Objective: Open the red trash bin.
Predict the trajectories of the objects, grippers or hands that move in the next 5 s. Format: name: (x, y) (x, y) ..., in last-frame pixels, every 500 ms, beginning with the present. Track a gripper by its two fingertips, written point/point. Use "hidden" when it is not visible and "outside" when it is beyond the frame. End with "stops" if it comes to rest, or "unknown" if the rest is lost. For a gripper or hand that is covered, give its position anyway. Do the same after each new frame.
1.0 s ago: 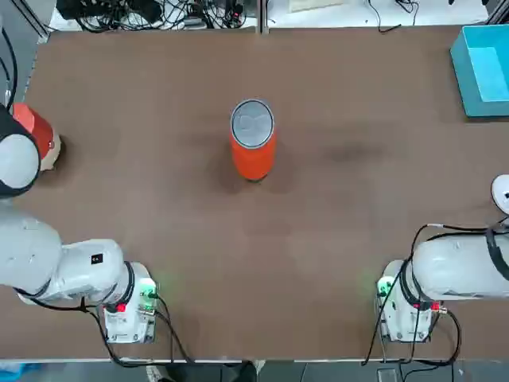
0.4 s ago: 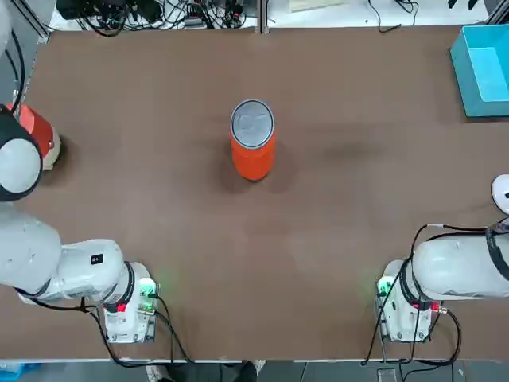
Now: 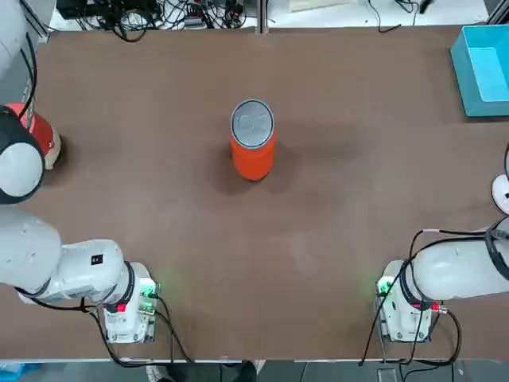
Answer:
left gripper: outside (181, 66)/(203, 45) (216, 95)/(224, 82) (226, 106)/(231, 95) (230, 112)/(233, 102) (231, 115)/(234, 104) (231, 115)/(234, 104) (231, 115)/(235, 104) (231, 115)/(235, 104) (232, 114)/(235, 103) (215, 97)/(220, 85)
right gripper: (421, 13)/(423, 13) (343, 41)/(345, 41) (287, 87)/(289, 87) (272, 107)/(274, 107) (268, 114)/(270, 114) (266, 119)/(268, 119) (263, 125)/(265, 125) (260, 131)/(262, 131) (260, 131)/(262, 131) (265, 116)/(268, 116) (281, 71)/(295, 79)

